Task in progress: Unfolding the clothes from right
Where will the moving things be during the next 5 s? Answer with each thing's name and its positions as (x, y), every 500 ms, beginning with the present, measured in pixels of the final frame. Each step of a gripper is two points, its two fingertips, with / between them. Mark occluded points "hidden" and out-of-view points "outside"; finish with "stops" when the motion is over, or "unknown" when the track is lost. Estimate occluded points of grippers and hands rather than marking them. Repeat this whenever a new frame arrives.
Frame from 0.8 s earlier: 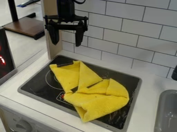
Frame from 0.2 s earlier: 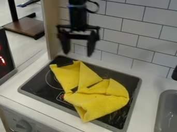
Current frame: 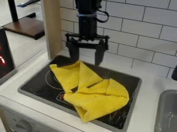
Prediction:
yellow cloth: (90, 91) (90, 91) (90, 91) (91, 91) (92, 91) (92, 91) (92, 91) (92, 90) (97, 84) (103, 79) (102, 80)
black robot gripper: (75, 62)/(97, 66) (78, 74)/(100, 79) (81, 81)/(102, 88) (85, 86)/(105, 94) (86, 88)/(106, 97) (92, 92)/(102, 94) (94, 93)/(99, 94) (97, 86)/(100, 86) (105, 74)/(109, 74) (112, 66)/(116, 66) (111, 69)/(115, 70)

